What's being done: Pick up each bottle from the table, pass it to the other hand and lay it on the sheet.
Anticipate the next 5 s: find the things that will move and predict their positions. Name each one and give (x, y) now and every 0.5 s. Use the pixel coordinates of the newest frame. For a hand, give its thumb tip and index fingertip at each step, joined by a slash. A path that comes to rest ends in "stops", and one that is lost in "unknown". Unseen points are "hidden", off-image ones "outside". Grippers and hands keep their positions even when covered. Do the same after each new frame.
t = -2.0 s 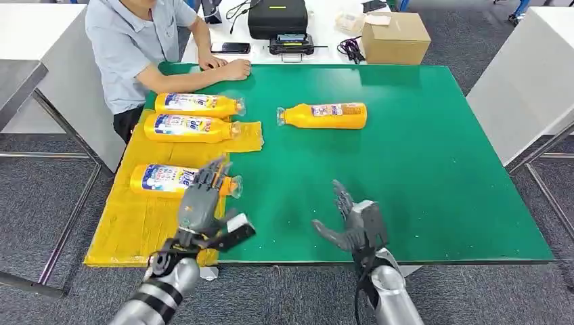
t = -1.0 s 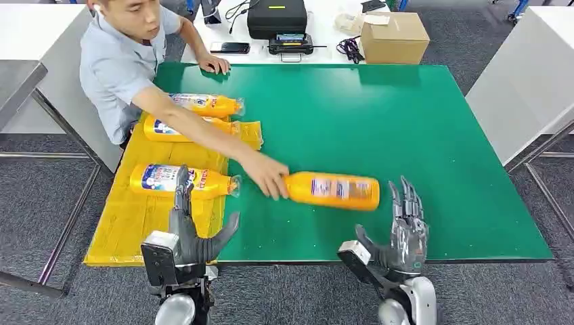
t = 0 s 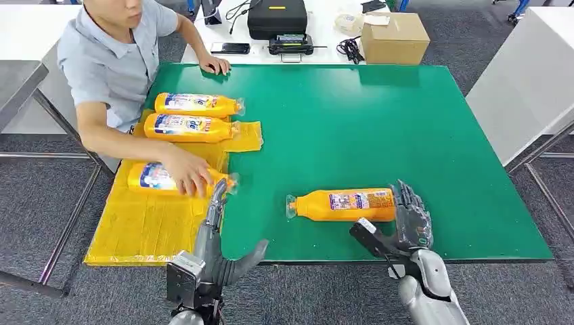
orange detergent bottle: (345, 205) (344, 204) (343, 202) (343, 201) (343, 199) (343, 198) (338, 193) (324, 190) (310, 186) (284, 187) (259, 193)
orange detergent bottle: (181, 180) (180, 152) stops
left robot hand: (265, 242)/(225, 193) (269, 240)/(228, 191) (274, 241)/(234, 190) (277, 242)/(241, 190) (279, 242)/(242, 189) (280, 240)/(244, 187) (282, 237)/(245, 185) (278, 238)/(248, 197) (273, 239)/(251, 209) (263, 224)/(248, 195) (259, 214)/(238, 173)
right robot hand: (366, 224)/(393, 186) (358, 220)/(378, 178) (351, 217)/(366, 175) (346, 215)/(359, 174) (344, 214)/(353, 178) (346, 212)/(353, 182) (346, 207)/(353, 180) (336, 207)/(340, 174) (327, 207)/(326, 168) (303, 209)/(298, 169) (282, 213)/(273, 175)
human hand on the right: (210, 171)/(213, 185) (216, 93)/(220, 103) (230, 60)/(236, 69) (245, 65)/(251, 72) stops

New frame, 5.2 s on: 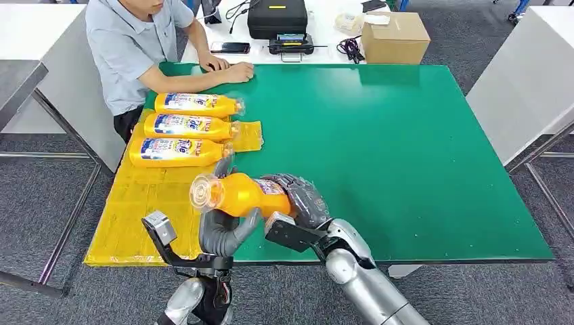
orange detergent bottle: (249, 196) (244, 192) (241, 190) (240, 190) (235, 190) (222, 186) (184, 186) (185, 196) (191, 200) (198, 189) (198, 189)
left robot hand: (257, 210)/(233, 164) (249, 200)/(234, 164) (246, 195)/(235, 163) (246, 195)/(234, 162) (252, 196)/(234, 162) (253, 200)/(239, 166) (226, 203)/(223, 168) (223, 210)/(223, 180) (225, 214)/(229, 182) (227, 205)/(232, 177) (229, 205)/(232, 175)
right robot hand: (274, 215)/(263, 178) (270, 211)/(260, 177) (267, 209)/(258, 177) (268, 212)/(265, 167) (271, 217)/(278, 162) (273, 220)/(286, 164) (277, 224)/(292, 167) (283, 225)/(301, 171) stops

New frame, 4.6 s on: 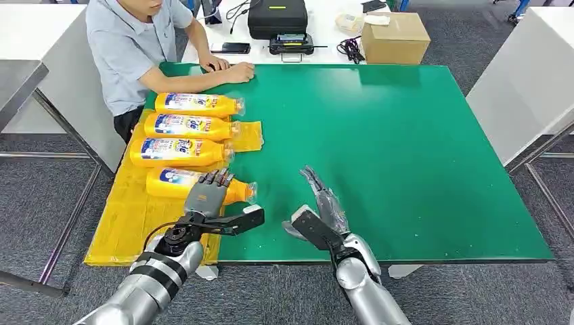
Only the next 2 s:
left robot hand: (228, 203)/(232, 175) (229, 206)/(232, 175) (236, 218)/(241, 179) (250, 235)/(250, 185) (256, 237)/(244, 185)
right robot hand: (283, 224)/(301, 171) (285, 223)/(302, 170) (290, 227)/(310, 175) (299, 235)/(325, 184) (305, 238)/(333, 187)

